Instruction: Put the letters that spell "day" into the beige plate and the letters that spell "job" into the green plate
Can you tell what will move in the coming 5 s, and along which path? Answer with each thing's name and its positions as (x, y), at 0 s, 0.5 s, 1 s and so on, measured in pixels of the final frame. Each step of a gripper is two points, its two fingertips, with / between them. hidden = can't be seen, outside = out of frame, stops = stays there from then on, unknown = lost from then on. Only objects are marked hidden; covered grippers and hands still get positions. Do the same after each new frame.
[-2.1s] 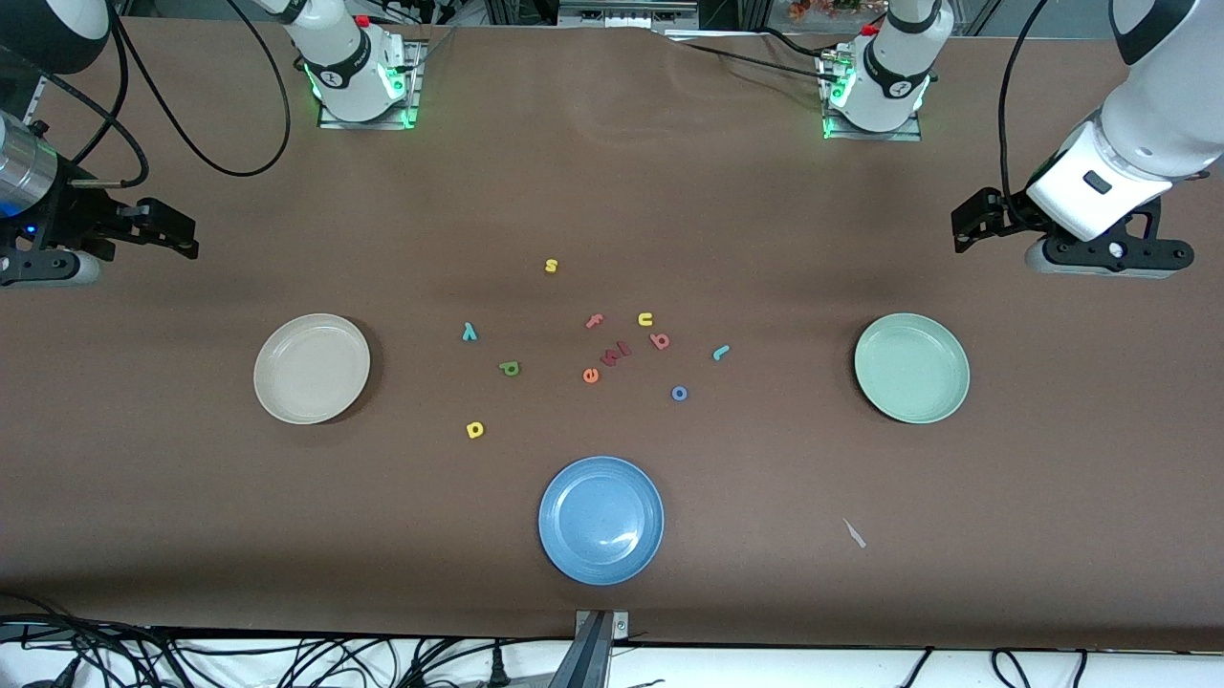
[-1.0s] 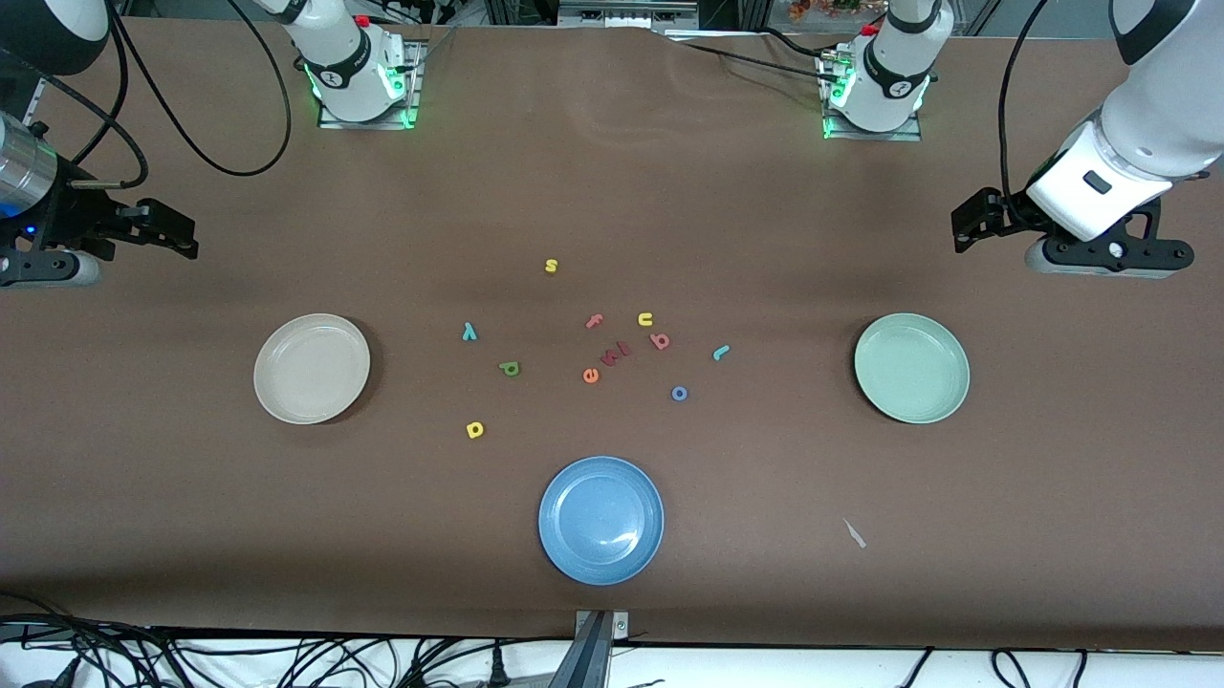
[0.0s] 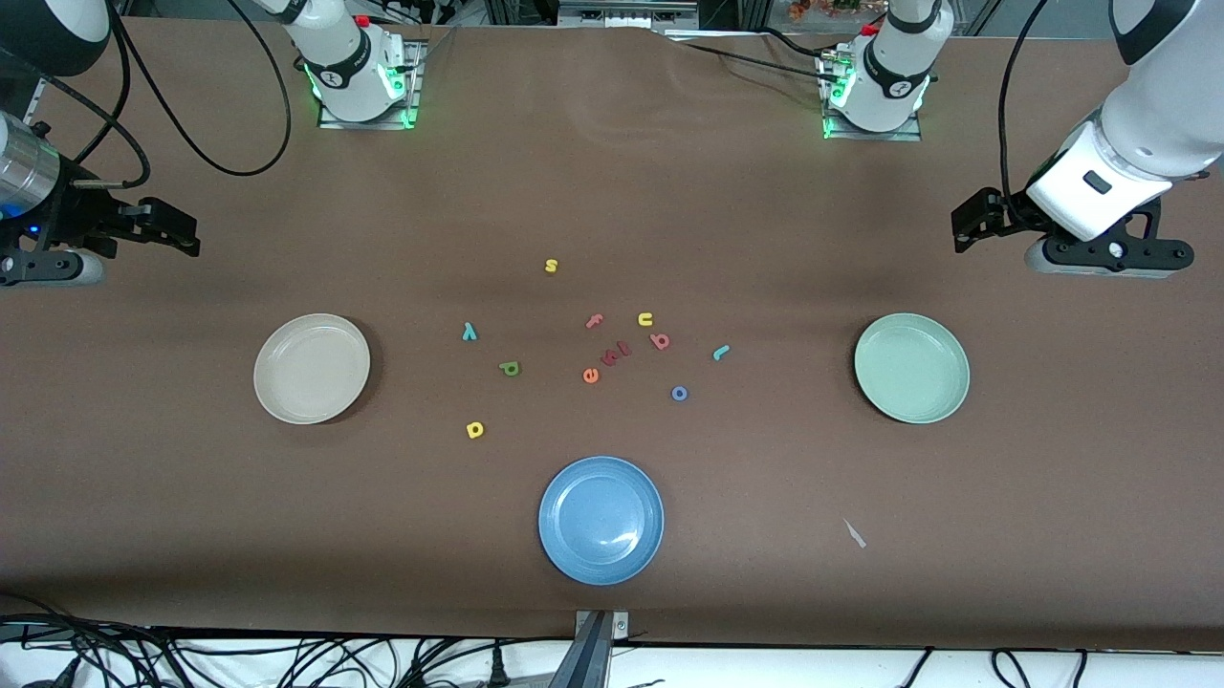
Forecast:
robot's left gripper: (958, 246)/(1034, 249) (958, 246)/(1034, 249) (958, 246)/(1034, 249) (958, 246)/(1034, 249) (958, 246)/(1034, 249) (956, 245)/(1032, 249) (956, 245)/(1032, 249) (953, 244)/(1029, 248) (945, 243)/(1021, 248) (852, 292)/(920, 300) (747, 334)/(807, 343)
robot's right gripper: (118, 251)/(194, 250) (120, 251)/(196, 249) (120, 250)/(195, 249) (119, 250)/(195, 249) (120, 250)/(195, 248) (120, 249)/(195, 248) (121, 249)/(196, 247) (122, 248)/(197, 247) (128, 249)/(202, 247) (165, 265)/(235, 261) (245, 304)/(308, 300)

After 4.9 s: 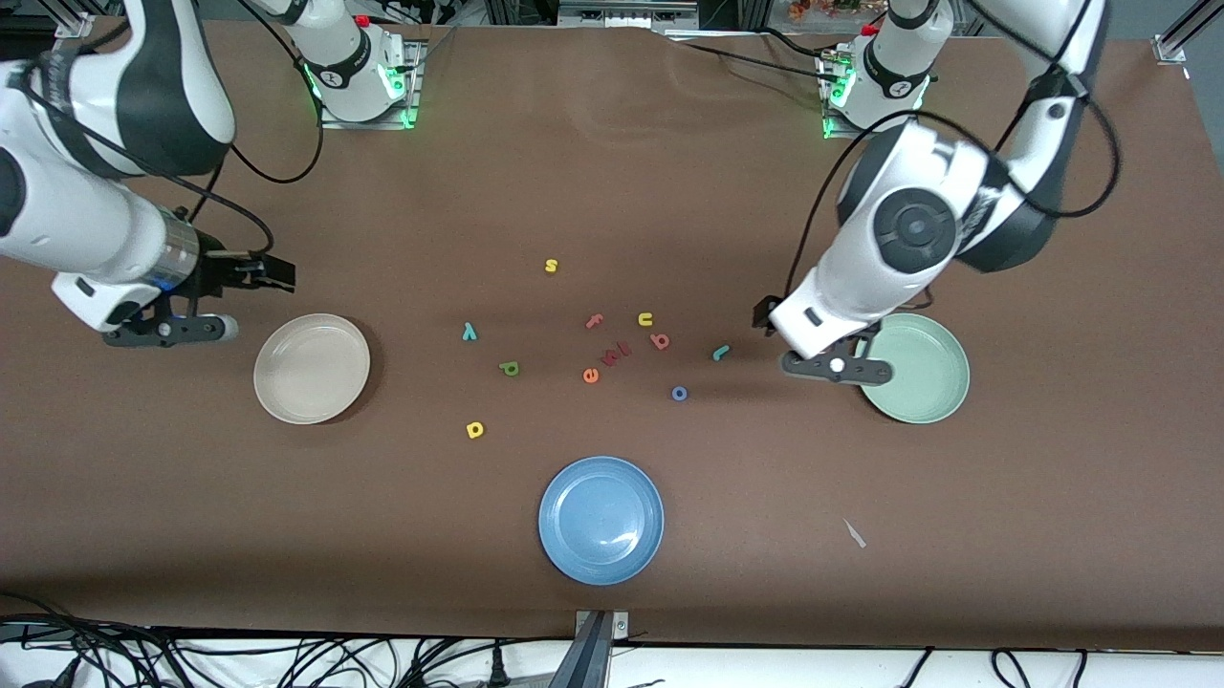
teal letter y: (469, 333) (469, 333) (469, 333) (469, 333) (469, 333) (469, 333) (462, 335) (386, 358) hidden hidden hidden
robot's left gripper: (769, 330)/(831, 337) (714, 346)/(770, 356) (706, 346)/(756, 367) (690, 334)/(735, 358) (703, 328)/(739, 356) (715, 340)/(740, 363) (720, 346)/(732, 357) (723, 350)/(726, 353) (753, 334)/(756, 337) (822, 331)/(826, 334) (887, 338)/(891, 341)
robot's right gripper: (223, 291)/(288, 287) (336, 321)/(393, 321) (406, 327)/(457, 326) (433, 331)/(482, 331) (441, 331)/(483, 331) (458, 334)/(472, 334) (461, 335)/(471, 335) (372, 359)/(383, 358) (297, 367)/(309, 365) (319, 365)/(360, 361) (375, 376)/(427, 371)

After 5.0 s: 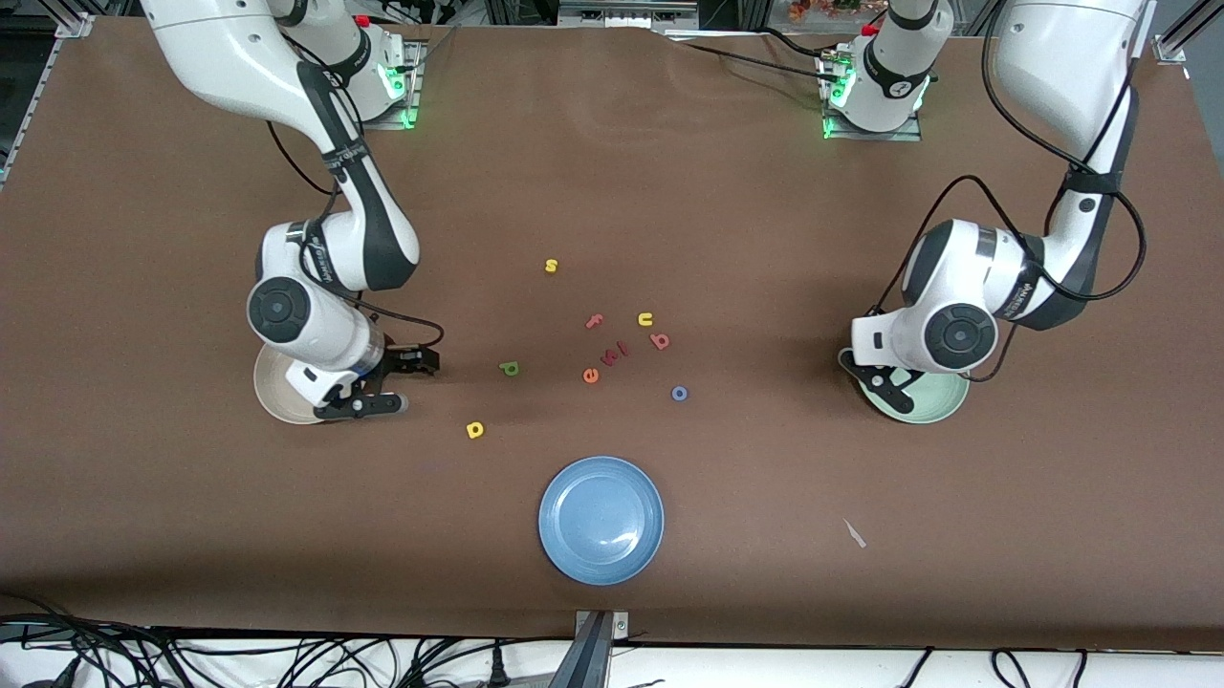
yellow letter a: (474, 430) (474, 430) (474, 430) (474, 430) (474, 430) (474, 430) (474, 430) (474, 430) (474, 430) (474, 430) (440, 411)
robot's left gripper: (889, 338)/(893, 341) (913, 353)/(917, 356) (907, 350)/(918, 361) (886, 330)/(923, 367) (834, 327)/(877, 361) (749, 338)/(802, 352) (683, 368)/(736, 365) (659, 388)/(709, 381) (667, 393)/(716, 386) (657, 395)/(697, 392) (662, 394)/(693, 393)
robot's right gripper: (377, 377)/(429, 372) (424, 401)/(473, 392) (438, 412)/(486, 403) (449, 419)/(494, 411) (456, 420)/(489, 414) (458, 422)/(490, 416) (461, 427)/(492, 421) (463, 428)/(489, 423) (469, 428)/(483, 425) (469, 427)/(483, 425) (449, 421)/(464, 419)

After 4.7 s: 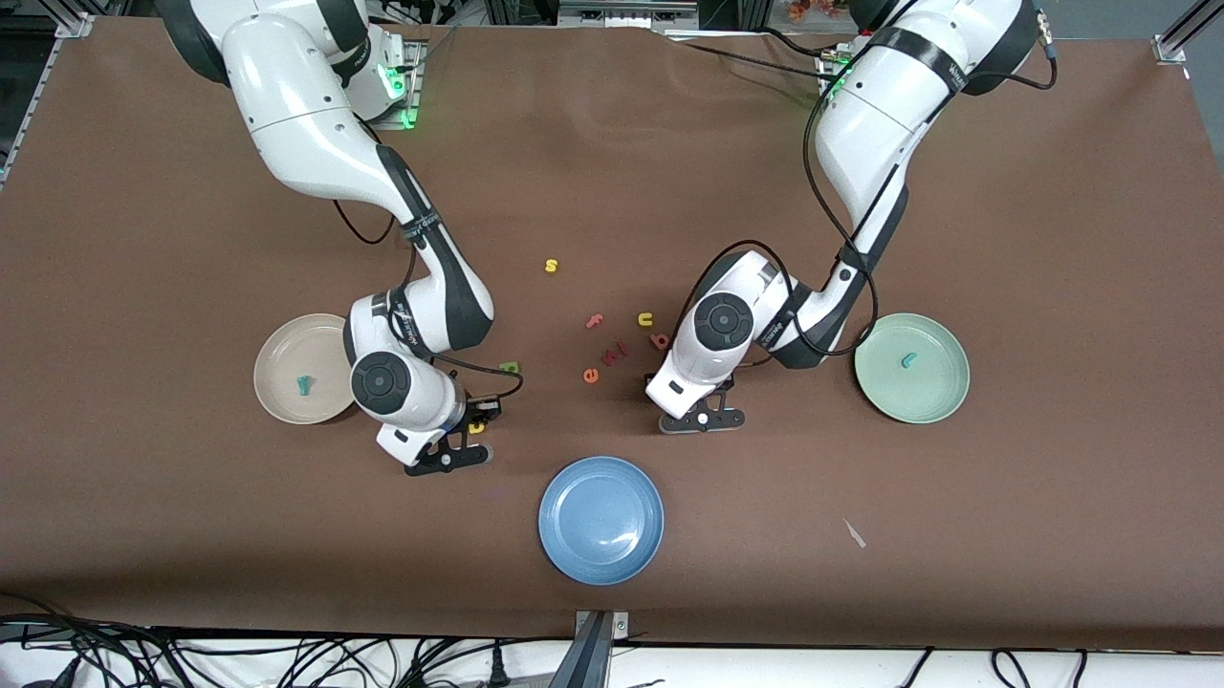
yellow letter a: (474, 430) (415, 398) (357, 365) (318, 344) hidden hidden (319, 342) (319, 342) (319, 342) (319, 342) hidden
green letter d: (509, 367) (509, 367) (509, 367) (509, 367) (509, 367) hidden hidden hidden hidden hidden (444, 371)
robot's left gripper: (661, 396)/(697, 394) (667, 395)/(687, 394) (681, 401)/(695, 399) (735, 393)/(749, 392) (811, 376)/(825, 377) (871, 366)/(886, 369) (882, 368)/(896, 371) (873, 370)/(886, 373) (862, 369)/(893, 377) (807, 359)/(859, 371) (733, 347)/(786, 344)
robot's right gripper: (467, 423)/(481, 420) (418, 414)/(433, 412) (329, 363)/(344, 359) (297, 340)/(325, 333) (361, 350)/(412, 346) (444, 359)/(493, 365) (483, 367)/(531, 372) (493, 368)/(534, 372) (502, 373)/(522, 375) (497, 374)/(516, 376) (424, 377)/(446, 378)

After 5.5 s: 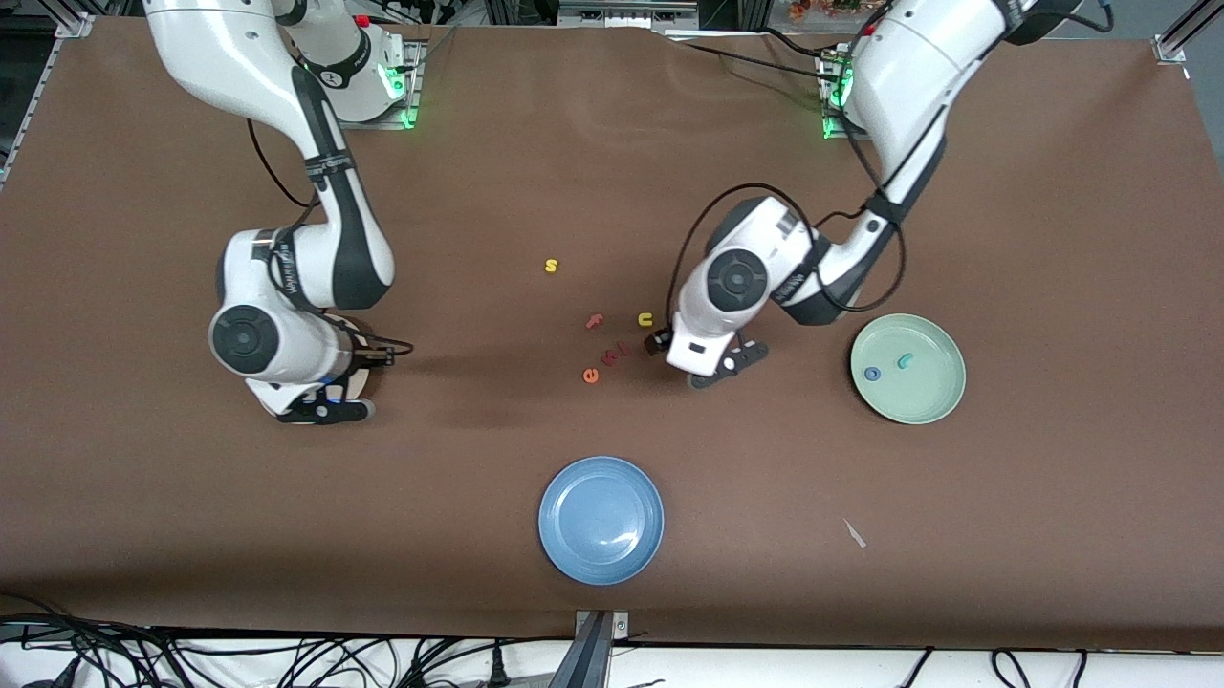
robot's left gripper: (661, 345)/(707, 323) (639, 340)/(678, 313) (648, 339)/(671, 324) (649, 340)/(660, 333) (648, 350)/(658, 343) (712, 337)/(724, 331) (807, 330)/(820, 327) (880, 340)/(893, 338) (873, 338)/(886, 337) (865, 340)/(906, 338) (859, 350)/(919, 349)
robot's right gripper: (356, 362)/(379, 361) (310, 354)/(342, 353) (302, 354)/(356, 355) (296, 332)/(353, 336) (269, 318)/(333, 322) (215, 276)/(284, 277) (160, 240)/(234, 241) (132, 232)/(207, 233) (109, 234)/(184, 237) (112, 235)/(187, 239) (115, 242)/(189, 245)

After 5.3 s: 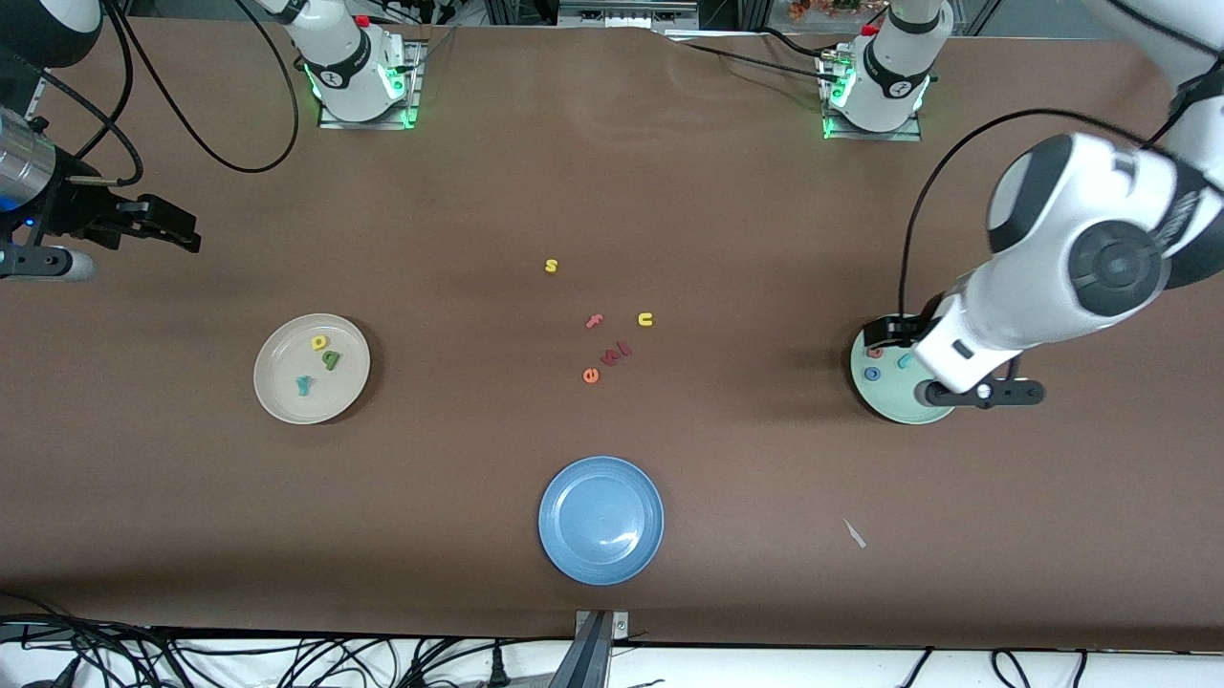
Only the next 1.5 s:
robot's left gripper: (874, 342)/(939, 340) (945, 324)/(1020, 323) (974, 269)/(1047, 270) (980, 247)/(1054, 248)

